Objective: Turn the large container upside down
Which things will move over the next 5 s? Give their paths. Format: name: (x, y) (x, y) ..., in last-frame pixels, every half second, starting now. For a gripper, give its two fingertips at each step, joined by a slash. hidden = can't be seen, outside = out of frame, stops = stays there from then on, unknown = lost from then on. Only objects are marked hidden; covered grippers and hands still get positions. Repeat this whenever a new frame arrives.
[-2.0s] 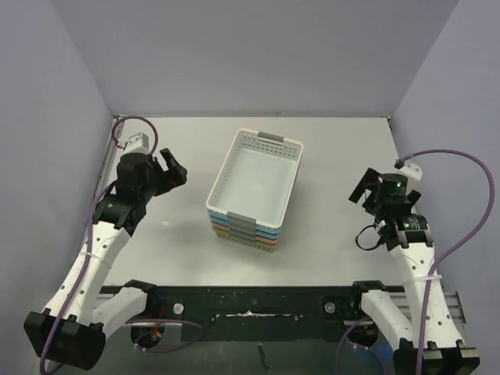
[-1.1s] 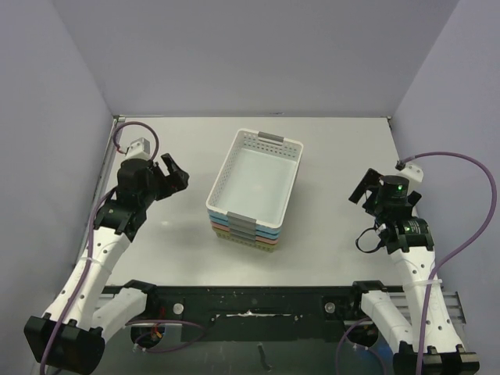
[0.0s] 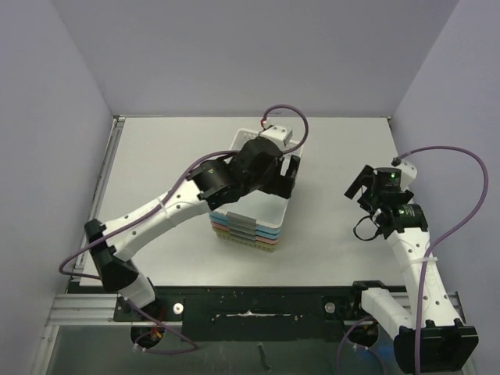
white perforated basket: (255, 181) (255, 181) (259, 179) (274, 155) (250, 125) (180, 125) (182, 145) (228, 161) (228, 158) (210, 162) (193, 166)
blue perforated basket: (255, 187) (255, 187) (258, 186) (265, 184) (265, 184) (265, 184) (265, 184) (303, 190) (311, 192) stops
blue perforated basket: (254, 192) (254, 192) (257, 191) (264, 190) (264, 190) (264, 190) (264, 190) (302, 195) (310, 197) stops
pink perforated basket: (254, 197) (254, 197) (256, 196) (264, 195) (264, 195) (264, 195) (264, 195) (300, 200) (308, 201) stops
green perforated basket: (254, 202) (254, 202) (255, 202) (263, 199) (263, 199) (263, 199) (263, 199) (299, 204) (307, 206) stops
robot's left gripper: (268, 173)/(293, 182) (286, 179)/(298, 184) (294, 186)/(294, 186) (307, 157)/(308, 157) (255, 105)/(255, 105) (171, 106)/(171, 106) (169, 134)/(169, 134) (221, 147)/(221, 147) (224, 140)/(224, 140) (201, 154)/(201, 154) (179, 171)/(174, 162)
robot's right gripper: (353, 190)/(378, 207) (360, 195)/(384, 212) (360, 196)/(385, 214) (362, 197)/(387, 214) (359, 195)/(385, 211) (323, 182)/(347, 195) (278, 188)/(305, 198) (335, 189)/(360, 204) (335, 174)/(363, 187) (344, 181)/(372, 196) (345, 188)/(374, 202)

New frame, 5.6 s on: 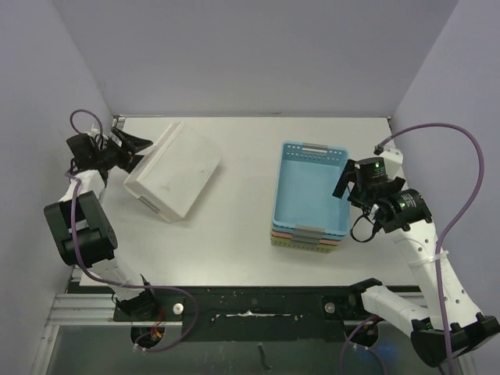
white perforated basket: (173, 171) (170, 183) (169, 184) (169, 184) (169, 184) (167, 184) (161, 181) stops
blue perforated basket: (311, 192) (311, 192) (311, 192) (311, 192) (318, 193) (353, 202) (387, 214) (363, 182) (308, 171) (261, 183) (258, 183)
blue perforated basket: (310, 197) (310, 197) (310, 197) (310, 197) (316, 198) (350, 207) (384, 222) stops
pink perforated basket: (309, 202) (309, 202) (309, 202) (309, 202) (315, 203) (347, 210) (380, 224) stops
green perforated basket: (308, 206) (308, 206) (308, 206) (308, 206) (314, 207) (344, 216) (374, 230) stops
robot's left gripper: (147, 156)/(152, 143) (131, 183)/(147, 170) (180, 154)/(203, 152) (202, 216)/(225, 215) (209, 229)/(229, 226) (198, 222)/(218, 217) (192, 204)/(212, 199) (193, 182)/(213, 176) (180, 181)/(197, 171) (165, 181)/(180, 169) (162, 169)/(177, 159)
robot's right gripper: (342, 189)/(372, 200) (334, 187)/(364, 196) (308, 181)/(338, 189) (276, 175)/(305, 181) (268, 175)/(292, 179) (322, 179)/(323, 179) (365, 188)/(366, 188) (369, 157)/(369, 157) (315, 130)/(316, 130) (244, 160)/(244, 160) (242, 164)/(243, 164)

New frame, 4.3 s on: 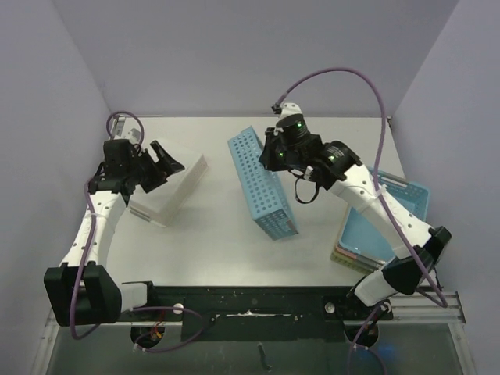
blue perforated basket: (262, 184) (259, 183) (256, 183) (278, 188) (288, 186) (290, 186) (291, 183) (303, 162) (313, 153) stops
blue perforated basket: (383, 223) (383, 223) (383, 223) (383, 223) (383, 223) (383, 223) (383, 223) (383, 223) (383, 223) (386, 220) (342, 167)
robot's left gripper: (168, 179)/(183, 167) (155, 164)/(171, 153) (168, 174)/(183, 166) (167, 180)/(183, 172) (225, 199)/(243, 200) (257, 211)/(277, 215) (260, 209)/(278, 212) (282, 180)/(297, 181) (298, 168)/(313, 169) (245, 183)/(265, 184) (189, 194)/(210, 187)
robot's right gripper: (263, 158)/(263, 158) (232, 161)/(233, 161) (270, 161)/(270, 161) (297, 153)/(317, 163) (348, 170)/(377, 183) (342, 184)/(369, 197) (338, 190)/(364, 202) (350, 191)/(365, 198) (352, 197)/(356, 199) (365, 193)/(365, 193) (355, 147)/(355, 147)

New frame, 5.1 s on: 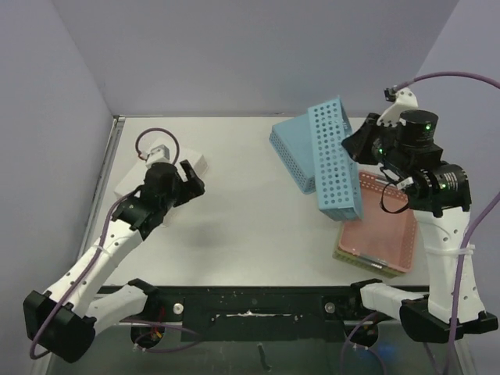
blue perforated basket: (312, 152) (312, 152) (312, 152) (312, 152) (312, 152) (312, 152) (312, 152) (312, 152) (316, 150) (320, 147) (321, 147)
blue perforated basket: (336, 159) (243, 191) (248, 194) (264, 210) (260, 212) (251, 203) (235, 183) (234, 174) (240, 156) (244, 144) (245, 143)
pink perforated basket: (380, 223) (380, 223) (380, 223) (380, 223) (380, 223) (380, 223) (380, 223) (380, 223) (380, 223) (380, 220) (335, 206)
green perforated basket: (374, 230) (374, 230) (374, 230) (374, 230) (374, 230) (374, 230) (374, 230) (374, 230) (374, 230) (371, 226) (357, 217)
robot's left gripper: (182, 192)/(203, 184) (156, 196)/(175, 183) (157, 195)/(177, 183) (170, 196)/(189, 187) (198, 219)/(218, 217) (202, 231)/(223, 229) (215, 228)/(236, 227) (232, 217)/(251, 214) (215, 182)/(233, 177) (234, 160)/(253, 157) (215, 168)/(237, 168)
robot's right gripper: (344, 143)/(345, 143) (250, 165)/(251, 165) (284, 180)/(284, 180) (292, 180)/(306, 188) (272, 228)/(296, 231) (242, 222)/(266, 220) (264, 165)/(290, 165) (353, 194)/(381, 205) (343, 199)/(362, 206) (354, 209)/(355, 209) (371, 163)/(371, 163)

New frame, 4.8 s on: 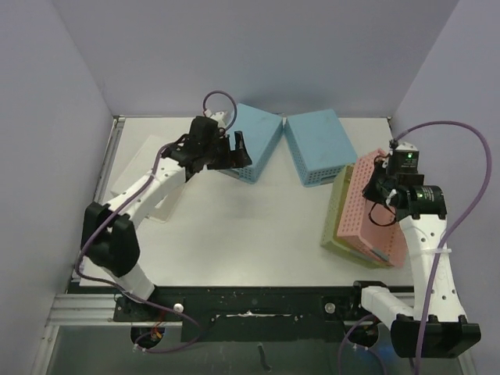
pink perforated basket: (376, 208) (291, 203) (221, 202) (226, 215) (235, 217) (229, 226) (222, 224) (218, 223) stops
green perforated basket: (360, 218) (355, 217) (350, 216) (350, 216) (350, 216) (350, 216) (350, 216) (350, 216) (351, 216) (351, 215) (334, 208)
robot's left gripper: (232, 163)/(252, 162) (183, 170)/(205, 165) (141, 172)/(162, 158) (139, 168)/(160, 154) (150, 169)/(170, 156) (156, 167)/(175, 156) (199, 180)/(222, 177) (222, 194)/(245, 195) (223, 197)/(245, 199) (224, 198)/(246, 199) (224, 192)/(247, 193)
robot's right gripper: (365, 190)/(366, 190) (343, 155)/(343, 155) (219, 194)/(219, 194) (227, 201)/(228, 202) (261, 203)/(270, 211) (234, 214)/(250, 218) (307, 190)/(333, 200) (312, 207)/(325, 211) (320, 208)/(328, 211) (320, 215)/(323, 216) (324, 198)/(324, 199)

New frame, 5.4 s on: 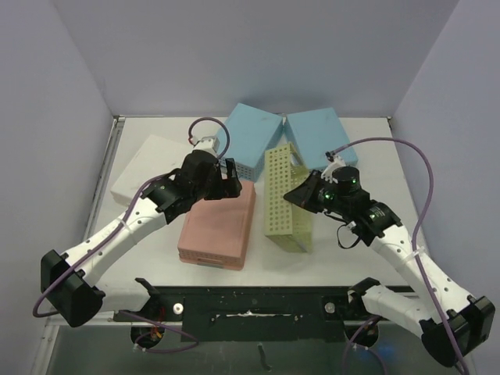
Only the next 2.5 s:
green perforated basket: (288, 198) (285, 207) (303, 209) (301, 217) stops
robot's left gripper: (217, 187)/(241, 186) (212, 186)/(236, 183) (212, 187)/(236, 183) (211, 189)/(235, 186) (211, 188)/(235, 186) (196, 174)/(222, 173)
robot's right gripper: (286, 196)/(286, 196) (295, 202)/(296, 202) (320, 204)/(327, 214) (343, 223)/(354, 239) (361, 190)/(381, 210) (384, 171)/(416, 185)

